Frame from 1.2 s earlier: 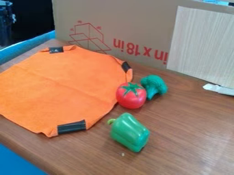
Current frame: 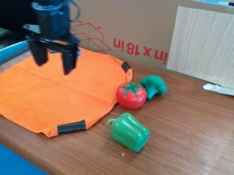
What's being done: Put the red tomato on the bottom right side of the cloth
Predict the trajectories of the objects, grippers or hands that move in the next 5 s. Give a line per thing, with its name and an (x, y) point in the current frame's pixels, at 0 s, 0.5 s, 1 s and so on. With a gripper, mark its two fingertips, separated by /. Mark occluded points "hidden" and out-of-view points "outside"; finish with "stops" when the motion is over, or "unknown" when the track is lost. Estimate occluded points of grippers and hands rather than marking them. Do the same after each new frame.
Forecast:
red tomato: (131, 95) (131, 95) (131, 95) (131, 95) (131, 95) (131, 95) (130, 95) (126, 94) (104, 90) (83, 85) (69, 86)
black robot gripper: (41, 64)/(68, 73) (76, 74)/(101, 83) (91, 78)/(116, 87) (103, 81)/(126, 90) (114, 83)/(137, 93) (121, 85)/(139, 93) (125, 85)/(135, 90) (124, 85)/(128, 86) (102, 81)/(106, 82) (80, 76)/(84, 78) (65, 76)/(70, 77)

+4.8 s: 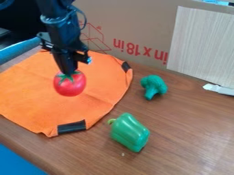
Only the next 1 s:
red tomato: (70, 83) (68, 91) (67, 99)
black robot gripper: (66, 74)/(70, 75) (63, 78)/(70, 80) (60, 83)/(69, 86)

